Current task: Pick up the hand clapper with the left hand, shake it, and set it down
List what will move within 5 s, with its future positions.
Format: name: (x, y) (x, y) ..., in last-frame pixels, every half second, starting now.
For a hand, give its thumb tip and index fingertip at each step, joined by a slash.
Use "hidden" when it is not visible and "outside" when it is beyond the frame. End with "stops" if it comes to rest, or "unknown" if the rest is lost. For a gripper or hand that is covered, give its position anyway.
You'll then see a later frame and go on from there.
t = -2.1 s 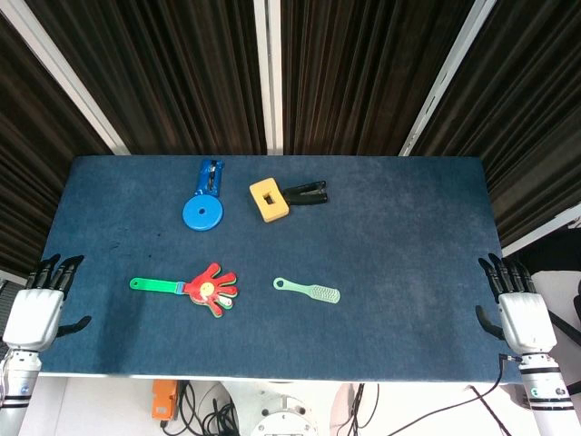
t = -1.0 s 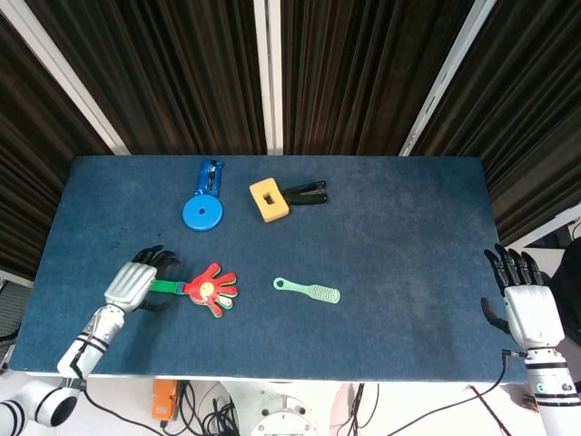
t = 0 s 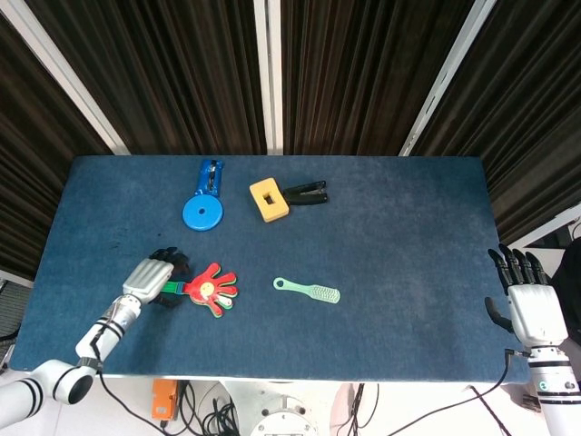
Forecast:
red hand clapper with green handle: (189, 289) (189, 288) (190, 288) (192, 276) (197, 259) (183, 237) (172, 223) (172, 218) (149, 195) (176, 234) (183, 247)
left robot hand: (178, 303)/(189, 271) (175, 301)/(189, 275) (176, 299)/(189, 276) (181, 289)/(189, 271) (186, 275)/(192, 259) (175, 258)/(180, 242) (163, 249)/(168, 233) (163, 243)/(167, 227) (145, 223)/(147, 213) (168, 252)/(172, 237) (176, 263)/(181, 247)
right robot hand: (488, 298)/(489, 250) (488, 298)/(489, 250) (488, 299)/(490, 251) (491, 300)/(492, 251) (492, 300)/(494, 252) (492, 300)/(494, 252) (492, 300)/(495, 252) (495, 301)/(499, 253) stops

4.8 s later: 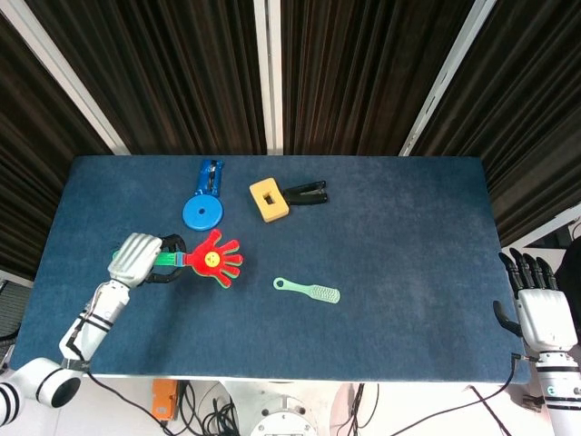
red hand clapper with green handle: (184, 259) (182, 229) (183, 238) (182, 247) (172, 232) (155, 197) (167, 226) (193, 261) (190, 243) (182, 225) (202, 272)
left robot hand: (178, 272)/(185, 255) (172, 248)/(175, 233) (171, 256)/(175, 241) (171, 262)/(177, 246) (165, 249)/(169, 234) (152, 227)/(151, 215) (165, 251)/(167, 237) (185, 275)/(192, 259) (181, 264)/(187, 249) (175, 247)/(176, 234) (192, 286)/(199, 270)

